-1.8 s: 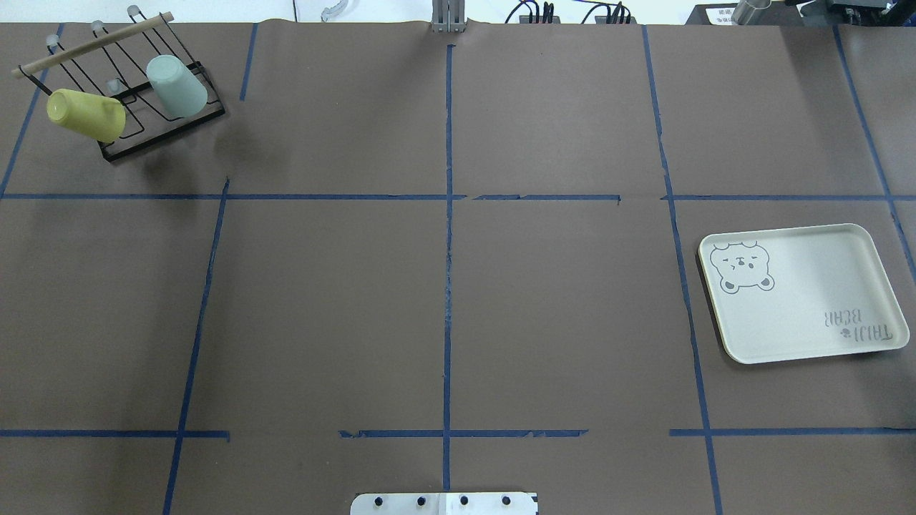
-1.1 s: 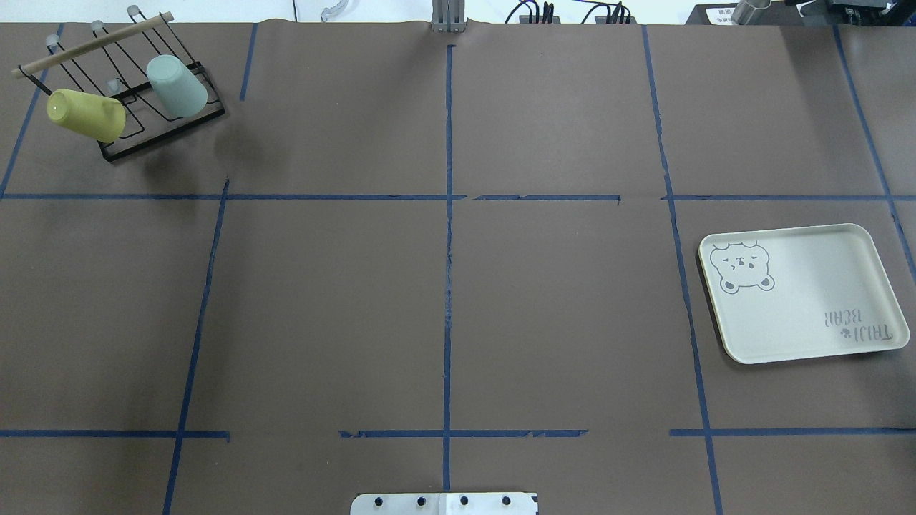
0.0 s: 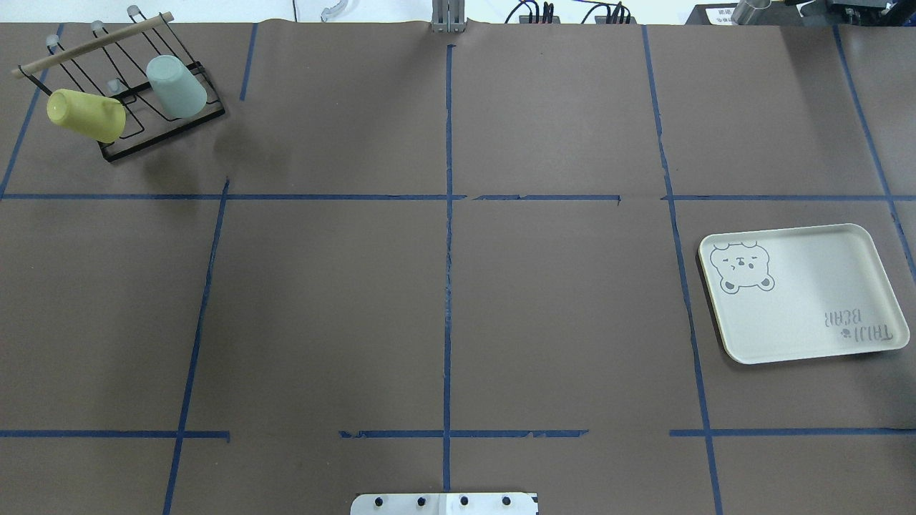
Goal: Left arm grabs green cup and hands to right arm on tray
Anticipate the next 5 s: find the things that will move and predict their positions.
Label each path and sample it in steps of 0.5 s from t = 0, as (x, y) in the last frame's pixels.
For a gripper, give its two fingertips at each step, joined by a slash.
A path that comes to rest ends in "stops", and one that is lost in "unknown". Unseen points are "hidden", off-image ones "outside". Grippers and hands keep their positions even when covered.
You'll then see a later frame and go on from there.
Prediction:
pale green cup: (176, 86) (176, 86) (176, 86) (176, 86) (176, 86) (175, 83) (170, 73) (163, 62) (156, 46) (265, 105) (328, 137)
robot's left gripper: outside (41, 47)/(94, 68) (116, 67)/(163, 88) (132, 64)/(178, 86) (144, 71)/(189, 92) (151, 75)/(194, 95) (157, 74)/(188, 88) (120, 37)/(155, 52) (112, 25)/(151, 39) (239, 104)/(273, 96) (330, 150)/(354, 126)
robot's right gripper: outside outside outside outside outside outside outside outside outside outside (910, 152)/outside

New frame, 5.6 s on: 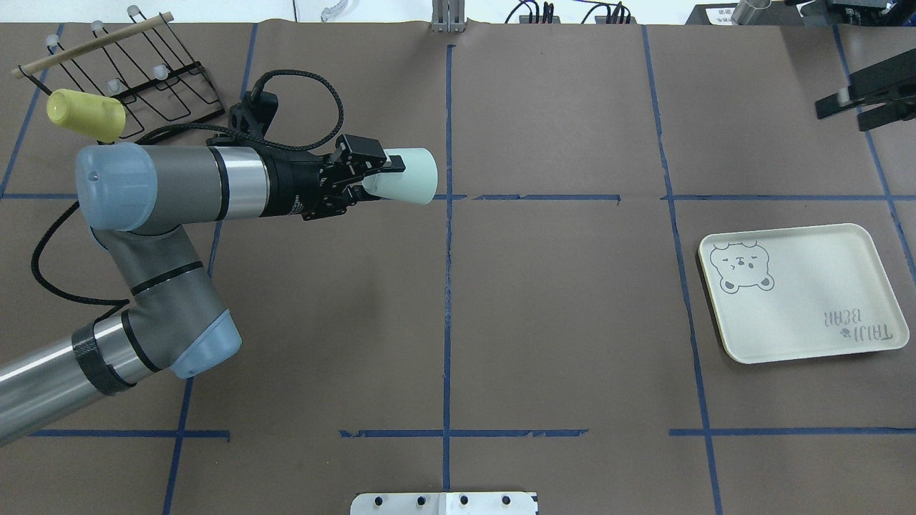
pale green cup: (401, 175) (422, 178) (444, 207) (458, 236) (471, 265) (478, 275) stops
robot's left gripper: (383, 191)/(404, 165) (405, 196)/(417, 164) (429, 228)/(433, 196) (439, 258)/(439, 226) (457, 290)/(458, 259) (463, 295)/(464, 264) stops
robot's right gripper: (795, 117)/(834, 129) (654, 168)/(685, 185) (579, 191)/(601, 216) (551, 220)/(558, 253) (531, 214)/(535, 251) (505, 212)/(513, 249) (485, 212)/(496, 250) (479, 219)/(491, 253) (478, 229)/(488, 258) (476, 244)/(480, 254) (478, 252)/(479, 257)

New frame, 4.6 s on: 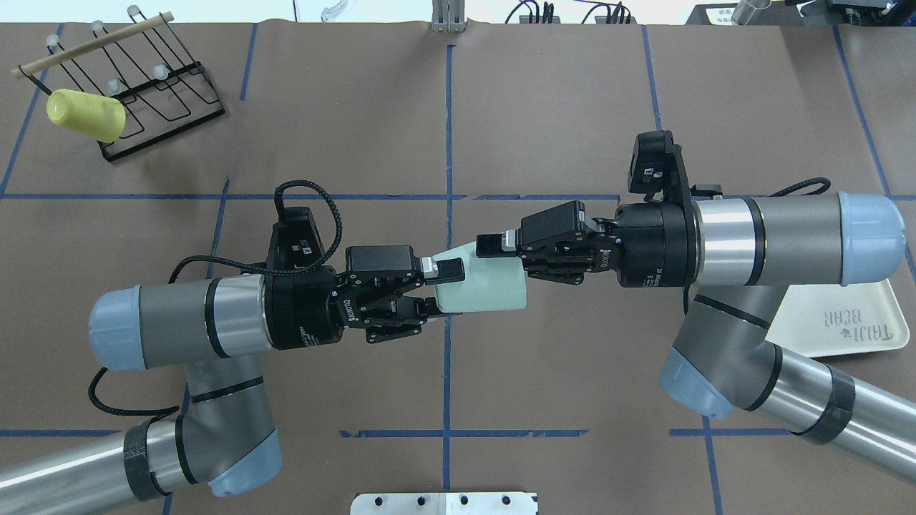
pale green cup: (482, 278) (478, 278) (495, 261) (525, 234) (585, 221) (694, 230) (757, 245) (799, 263) (814, 277) stops
robot's left gripper: (463, 300)/(464, 269) (453, 299)/(453, 256) (437, 272)/(438, 227) (394, 217)/(407, 172) (304, 180)/(338, 146) (229, 205)/(283, 192) (162, 236)/(221, 239) (155, 241)/(214, 245) (156, 242)/(214, 246) (156, 242)/(215, 246) (122, 235)/(178, 246)
robot's right gripper: (477, 246)/(480, 254) (477, 257)/(478, 258) (475, 261)/(476, 262) (499, 224)/(500, 225) (555, 196)/(557, 197) (656, 216)/(658, 216) (767, 255)/(769, 254) (801, 276)/(803, 275) (785, 273)/(797, 271) (776, 267)/(830, 257) (881, 249)/outside

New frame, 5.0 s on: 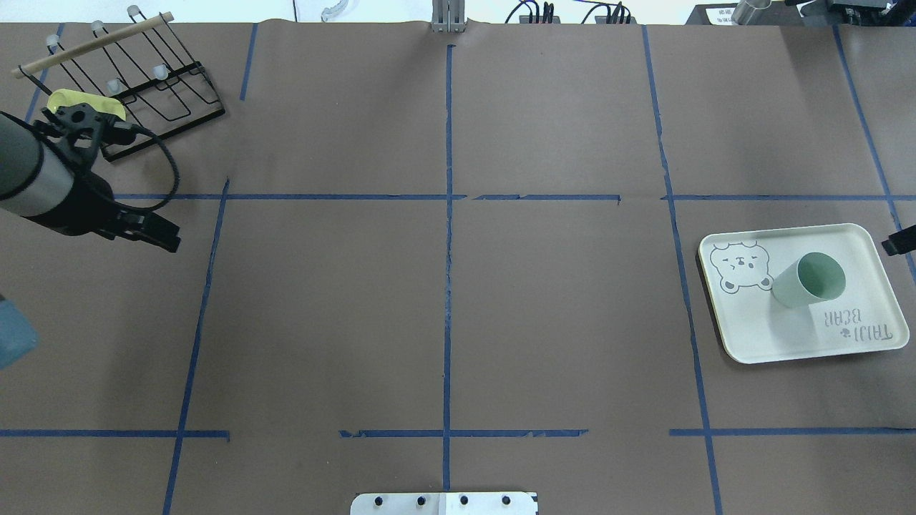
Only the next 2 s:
robot's left gripper: (115, 234)/(171, 245) outside outside outside outside
robot's right gripper: (887, 249)/outside outside outside stops

